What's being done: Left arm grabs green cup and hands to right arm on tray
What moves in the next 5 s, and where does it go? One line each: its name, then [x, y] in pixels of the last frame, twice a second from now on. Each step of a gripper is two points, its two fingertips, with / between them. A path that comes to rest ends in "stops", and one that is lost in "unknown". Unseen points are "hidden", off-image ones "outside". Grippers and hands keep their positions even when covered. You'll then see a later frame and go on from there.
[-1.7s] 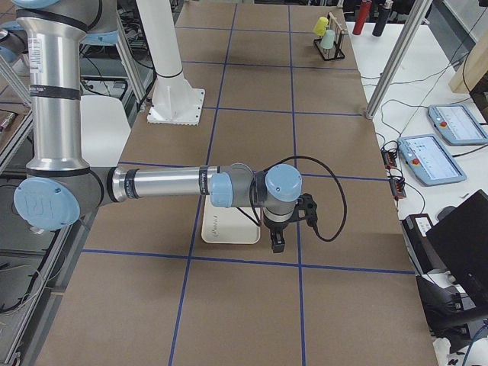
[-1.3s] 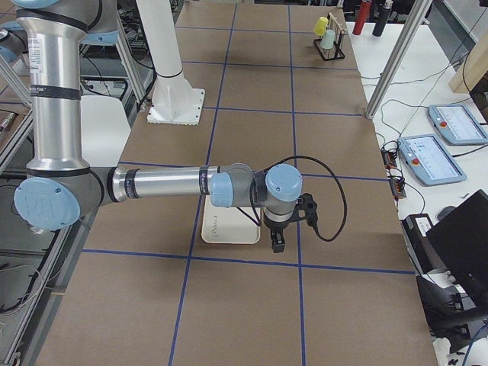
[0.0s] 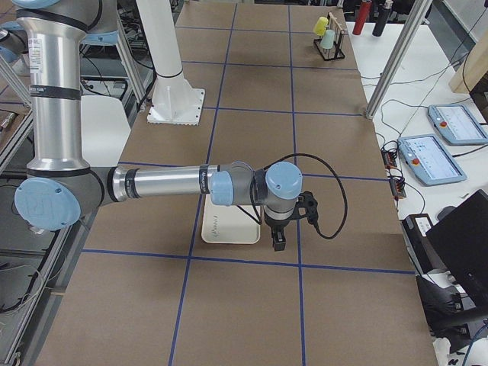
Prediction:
robot's left gripper: outside outside [303, 1]/[307, 7] [310, 9]/[316, 16] [315, 26]/[322, 33] [318, 30]/[325, 38] [322, 32]/[329, 40] [322, 32]/[329, 41] stops

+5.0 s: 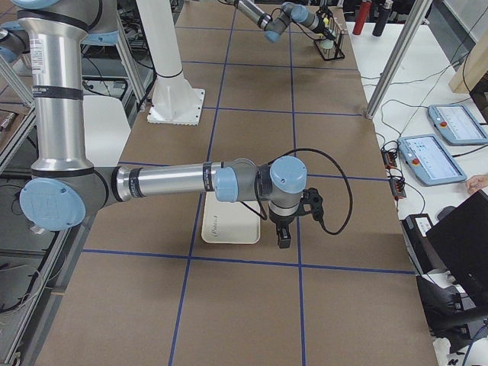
pale green cup: [327, 39] [329, 36] [332, 34] [335, 27] [340, 14] [337, 20] [333, 28] [323, 37] [313, 45] [303, 52] [293, 55]
robot's left gripper: [325, 35]/[332, 42] [327, 35]/[332, 41] [330, 31]/[335, 36] [335, 20]/[340, 25] [338, 8]/[343, 13] [337, 10]/[343, 13] [329, 27]/[336, 26] [320, 38]/[328, 34] [309, 48]/[317, 41] [300, 53]/[307, 44] [289, 59]/[296, 49]
robot's right gripper: [276, 216]/[281, 243] [276, 216]/[281, 243] [276, 216]/[281, 242] [278, 213]/[284, 239] [281, 210]/[287, 236] [283, 209]/[289, 235] [302, 193]/[309, 218] [314, 166]/[317, 191] [311, 135]/[312, 160] [308, 107]/[307, 133] [297, 81]/[296, 106]

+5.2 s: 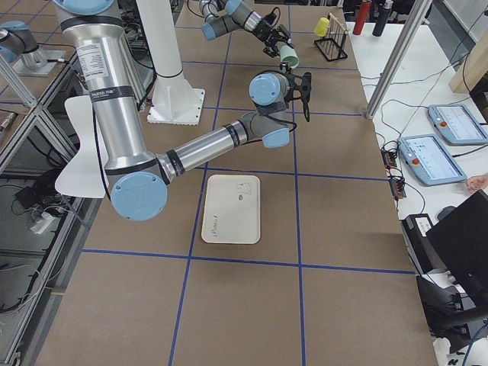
pale green cup: [289, 56] [284, 52] [279, 48] hidden hidden hidden hidden hidden hidden hidden hidden
robot's left gripper: [286, 60]/[293, 50] [279, 62]/[287, 52] [274, 56]/[282, 44] [269, 55]/[277, 42] [264, 57]/[272, 45] [264, 58]/[272, 46] [263, 60]/[271, 49] [262, 62]/[270, 50] [261, 65]/[270, 53] stops
robot's right gripper: [291, 74]/[290, 99] [275, 61]/[274, 84] [272, 48]/[270, 71] [271, 37]/[269, 60] [271, 34]/[269, 58] [269, 35]/[267, 57] [268, 35]/[266, 58] [267, 36]/[265, 58] stops

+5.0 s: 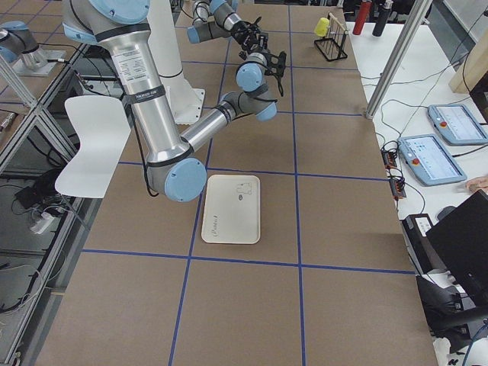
pale green cup: hidden hidden hidden hidden hidden hidden hidden hidden [313, 115] [307, 136] [299, 166]
robot's left gripper: [260, 66]/[268, 55] [260, 66]/[268, 55] [260, 66]/[268, 54] [260, 66]/[268, 54] [258, 67]/[268, 53] [257, 68]/[269, 51] [257, 68]/[269, 51] [258, 67]/[268, 51] [260, 66]/[266, 53] [267, 67]/[269, 59] [280, 61]/[281, 59]
robot's right gripper: [266, 39]/[264, 58] [265, 42]/[264, 55] [266, 46]/[265, 53] [266, 48]/[265, 53] [265, 51]/[265, 52] [265, 53]/[265, 54] [267, 59]/[267, 60] [285, 73]/[285, 74] [305, 100]/[305, 101] [313, 130]/[314, 131] [302, 163]/[302, 164]

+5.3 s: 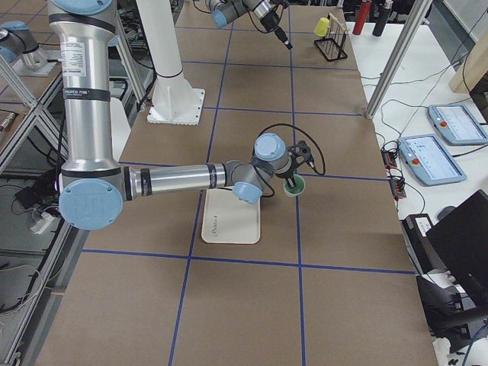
pale green cup: [294, 185] [276, 190] [259, 195] [249, 197] [242, 199] [238, 200] [233, 201] stops
robot's left gripper: [289, 50]/[290, 51] [297, 37]/[298, 40] [297, 26]/[297, 31] [297, 21]/[296, 27] [297, 20]/[296, 26] [297, 21]/[296, 26] [297, 21]/[296, 26] [297, 20]/[296, 26] [297, 11]/[294, 19] outside/[288, 3] outside
robot's right gripper: [291, 177]/[291, 178] [275, 181]/[276, 182] [255, 186]/[255, 187] [244, 187]/[244, 188] [239, 189]/[239, 190] [236, 193]/[236, 193] [233, 187]/[239, 196] [232, 176]/[240, 193] [250, 172]/[259, 190] [271, 170]/[281, 189] [274, 185]/[283, 208]

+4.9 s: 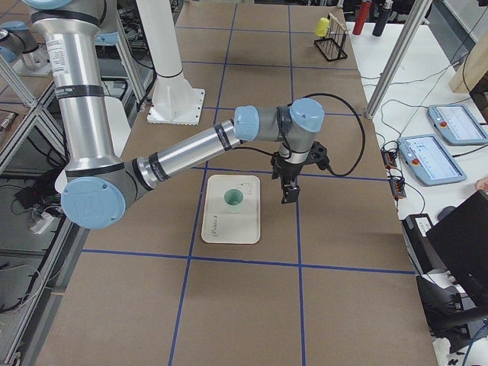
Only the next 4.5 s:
robot's right gripper: [274, 180]/[284, 203] [271, 203]/[277, 229] [266, 230]/[272, 257] [263, 238]/[268, 265] [262, 238]/[266, 266] [262, 238]/[266, 266] [274, 228]/[277, 256] [276, 224]/[279, 251] stops

